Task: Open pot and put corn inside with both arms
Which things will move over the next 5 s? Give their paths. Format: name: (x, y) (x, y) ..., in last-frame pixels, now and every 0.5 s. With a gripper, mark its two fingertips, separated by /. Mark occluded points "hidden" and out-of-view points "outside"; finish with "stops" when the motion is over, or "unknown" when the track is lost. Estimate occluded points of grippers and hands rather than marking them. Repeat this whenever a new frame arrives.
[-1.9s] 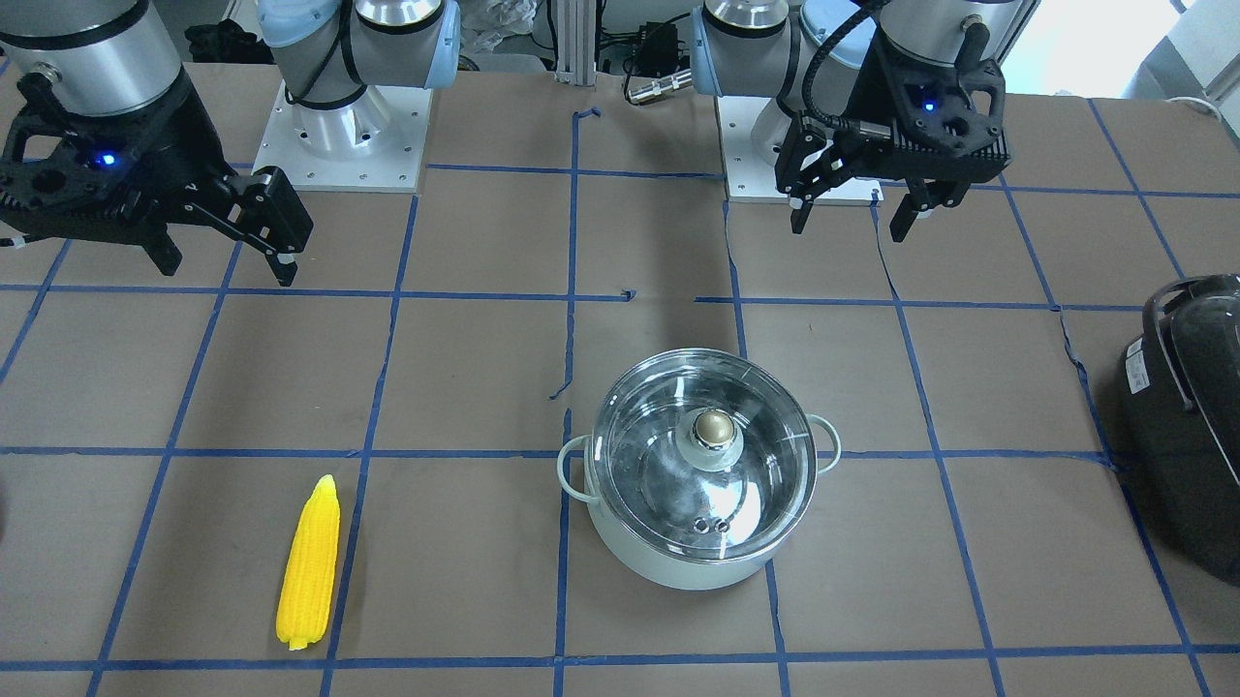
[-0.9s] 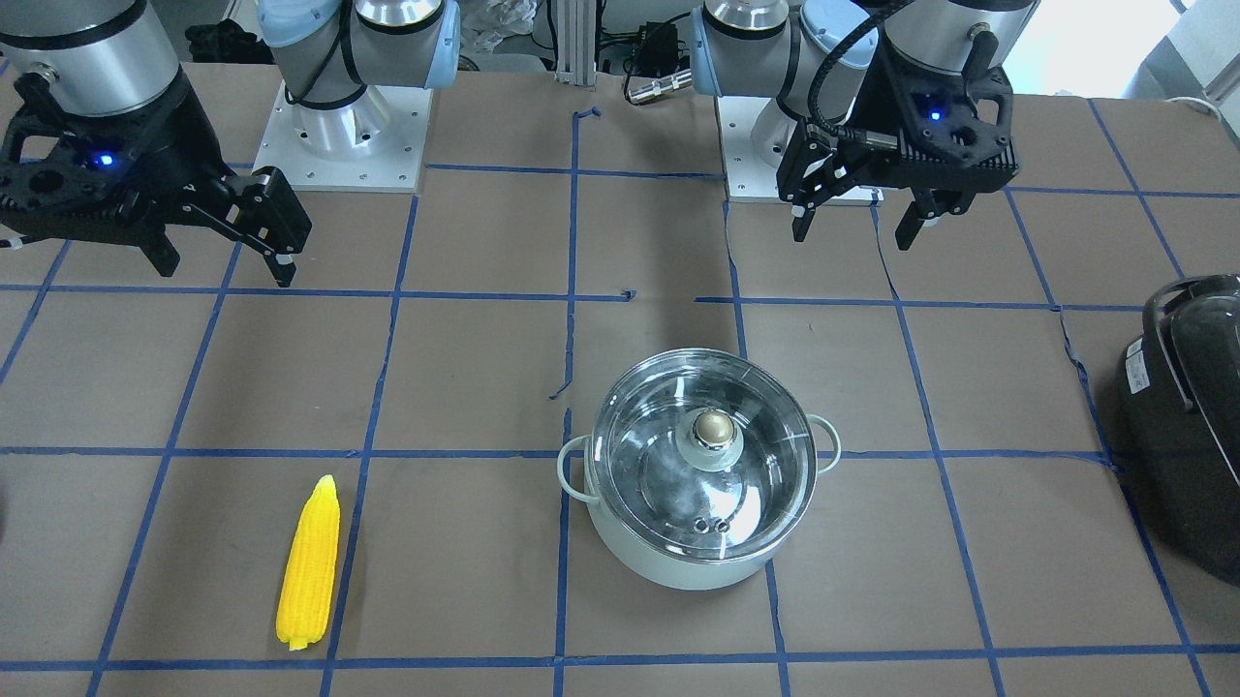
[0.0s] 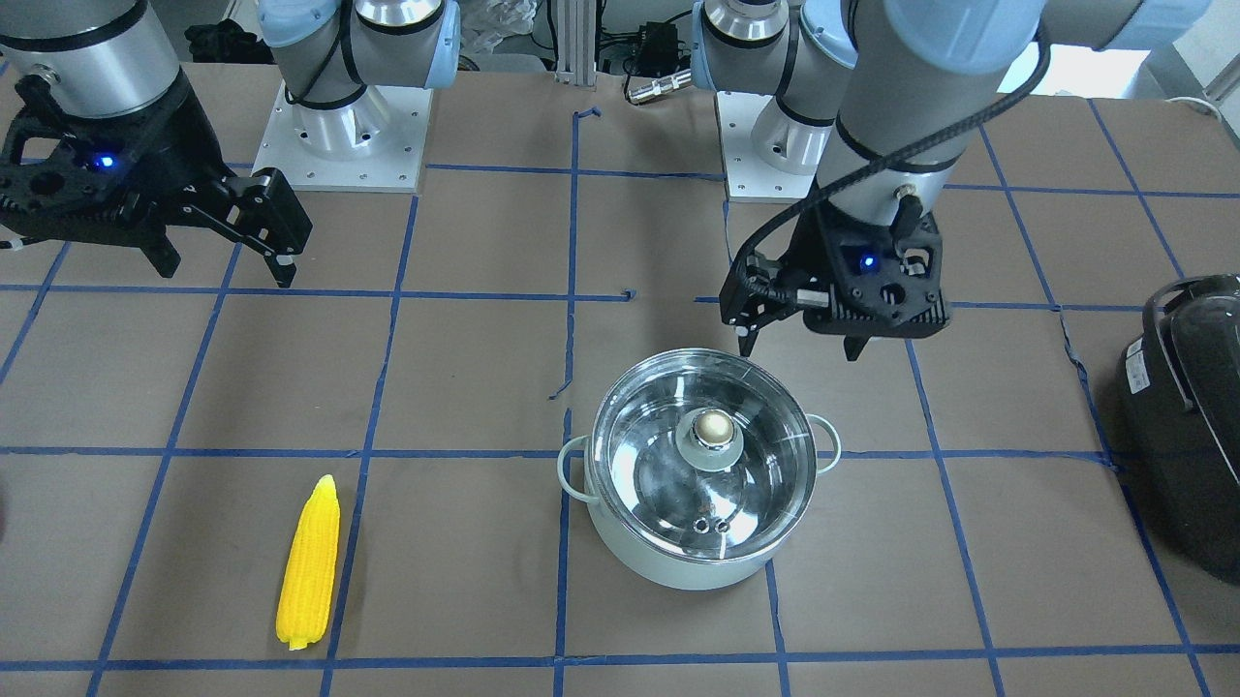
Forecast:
yellow corn cob: (310, 563) (310, 563) (310, 563) (310, 563) (310, 563) (310, 563) (308, 563) (305, 561) (284, 520) (263, 479) (325, 462)
glass pot lid with knob: (703, 453) (703, 453) (703, 453) (703, 453) (703, 453) (703, 453) (704, 452) (712, 451) (825, 442) (937, 434) (992, 445)
robot's left gripper: (841, 355)/(745, 351) (784, 433)/(696, 434) (750, 451)/(669, 453) (742, 455)/(670, 456) (738, 447)/(680, 448) (736, 440)/(679, 441) (733, 440)/(682, 441) (734, 439)/(690, 440) (806, 427)/(758, 427) (971, 430)/(925, 427) (1036, 438)/(995, 435)
robot's right gripper: (286, 281)/(179, 272) (284, 283)/(176, 273) (287, 342)/(182, 334) (301, 490)/(202, 486) (322, 581)/(233, 582) (344, 589)/(264, 591) (341, 582)/(287, 584) (324, 586)/(294, 586) (302, 573)/(270, 573) (271, 524)/(234, 524) (325, 474)/(287, 474)

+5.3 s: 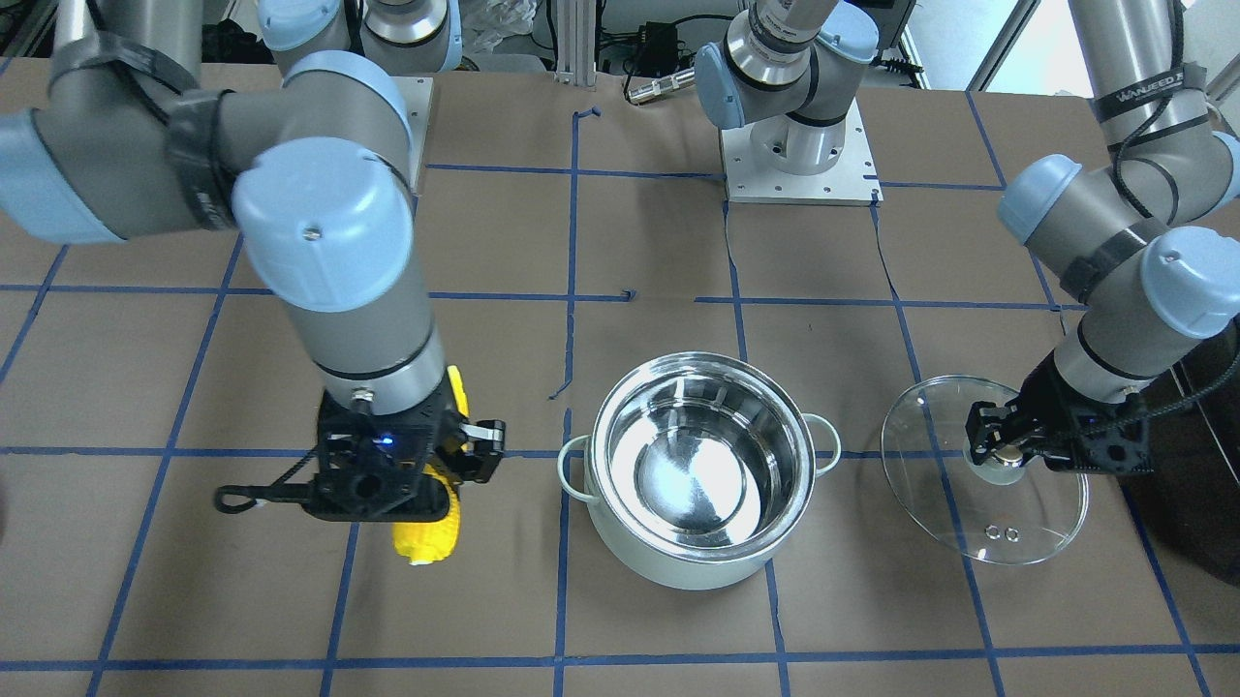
yellow corn cob: (436, 469) (541, 469) (646, 470) (707, 471) (703, 474) stops
glass pot lid with knob: (984, 469) (974, 474) (963, 479) stops
robot's left gripper: (1011, 462)/(972, 460) (995, 466)/(958, 464) (988, 469)/(952, 468) (1011, 471)/(955, 470) (1050, 469)/(978, 468) (1063, 456)/(987, 455) (1069, 447)/(991, 446) (1064, 400)/(981, 400) (983, 312)/(891, 319) (877, 274)/(782, 280) (849, 272)/(753, 275)
robot's right gripper: (465, 492)/(428, 492) (656, 480)/(623, 479) (722, 473)/(691, 471) (730, 492)/(700, 490) (728, 495)/(692, 493) (752, 473)/(671, 469) (678, 391)/(583, 384) (444, 321)/(337, 311) (347, 280)/(242, 271) (343, 287)/(237, 279) (346, 289)/(239, 281)

